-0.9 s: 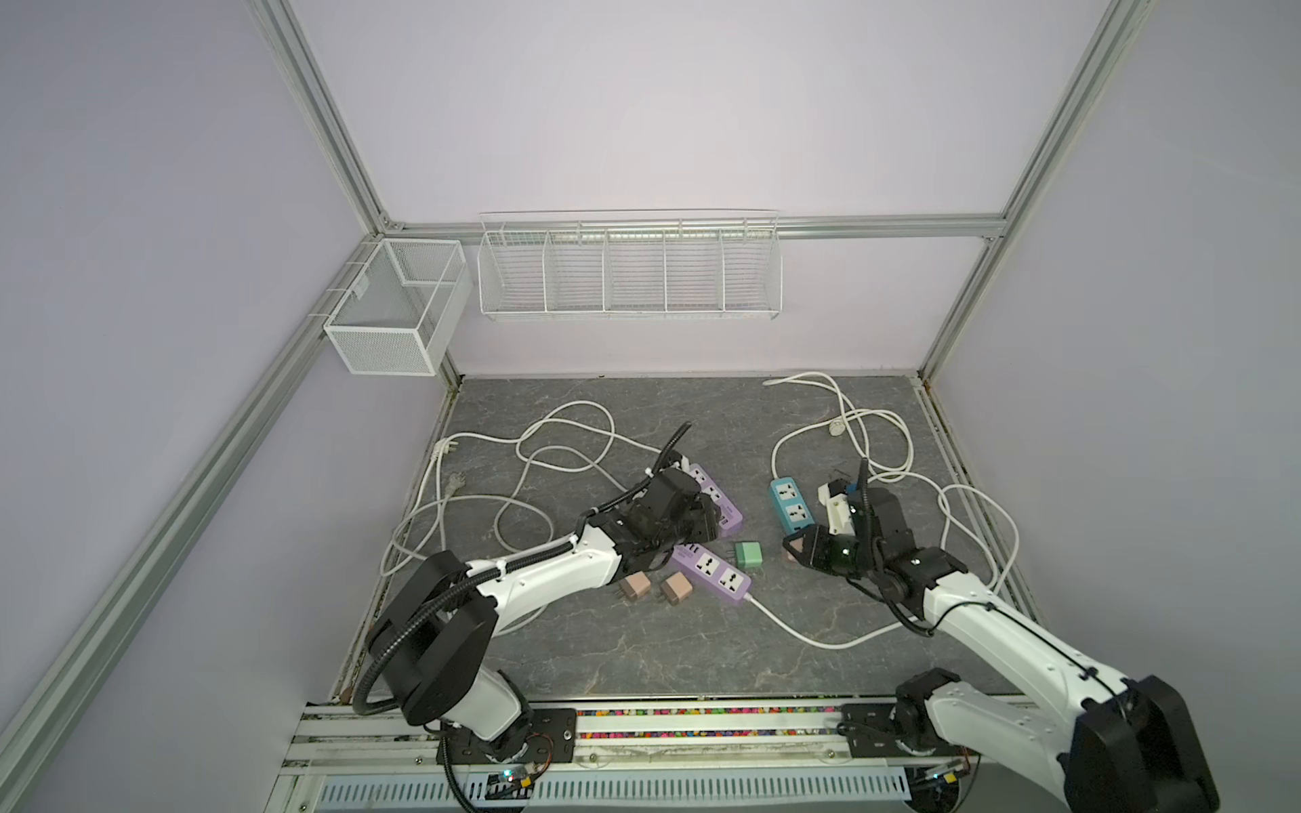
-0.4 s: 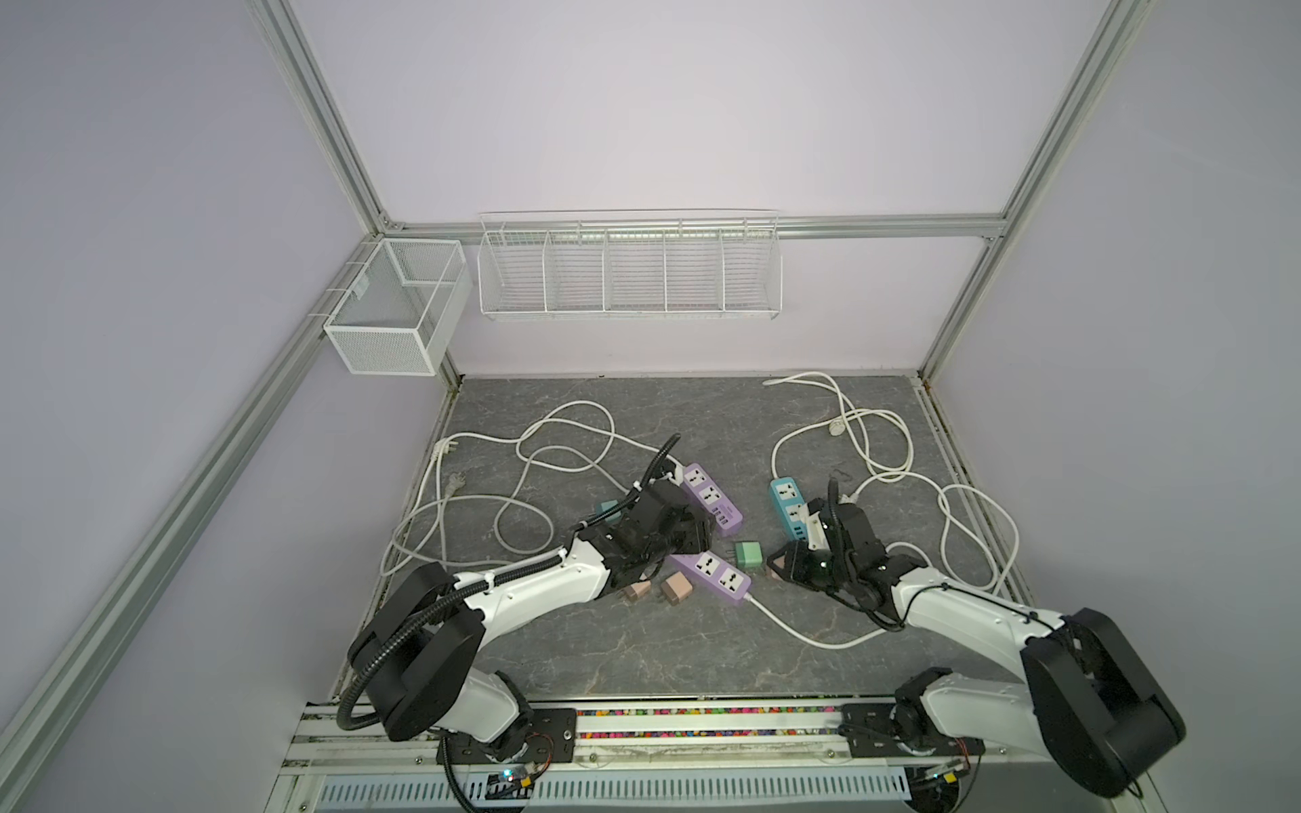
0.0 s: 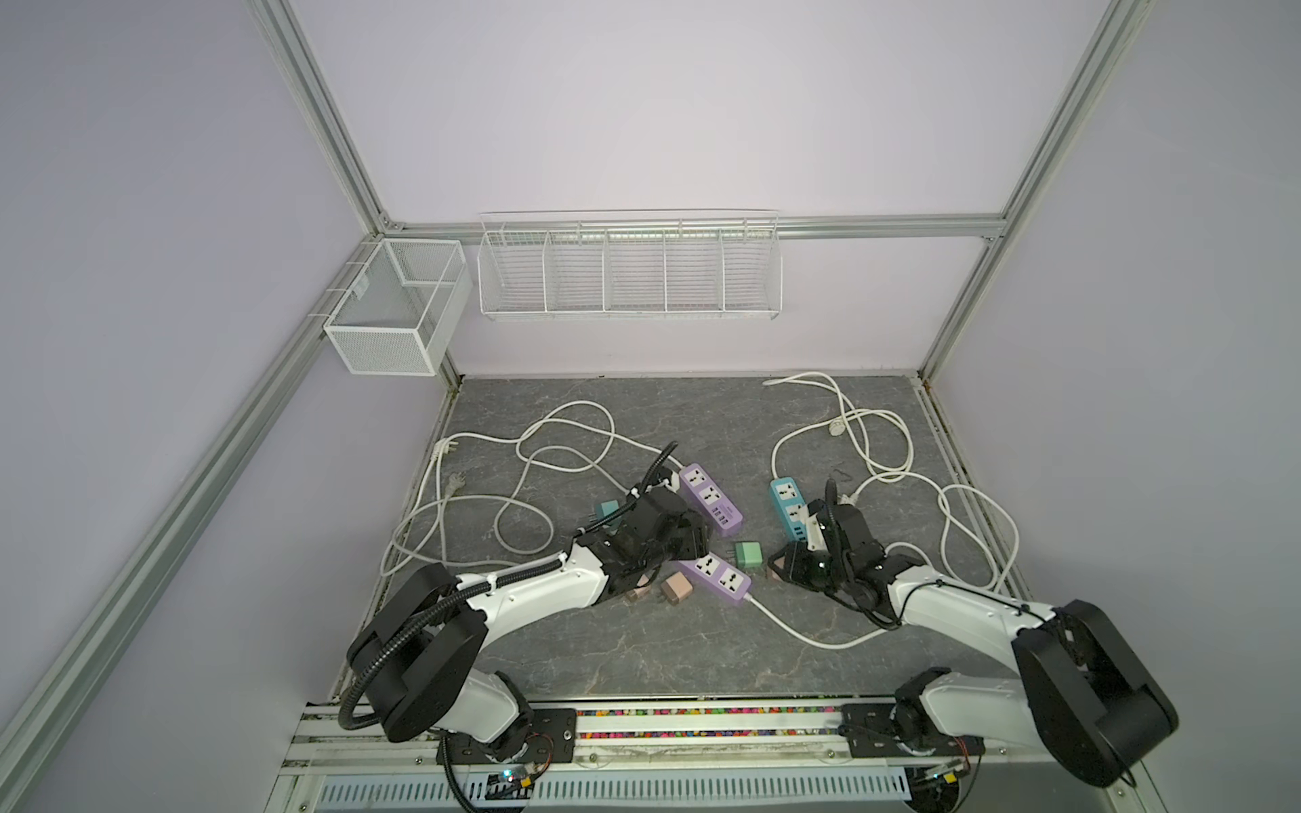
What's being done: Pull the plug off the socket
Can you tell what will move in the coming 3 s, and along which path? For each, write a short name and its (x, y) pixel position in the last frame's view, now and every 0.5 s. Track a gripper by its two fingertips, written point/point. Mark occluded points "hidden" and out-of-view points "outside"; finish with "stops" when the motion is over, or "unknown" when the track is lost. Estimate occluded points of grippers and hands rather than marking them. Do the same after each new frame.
left gripper: (695, 520)/(685, 539) (695, 520)/(685, 539) (653, 501)/(667, 525) (480, 486)/(514, 490) (472, 506)/(535, 486) stops
right gripper: (783, 583)/(774, 557) (787, 583)/(777, 555) (800, 550)/(796, 526) (858, 498)/(884, 484) (848, 504)/(888, 492) stops

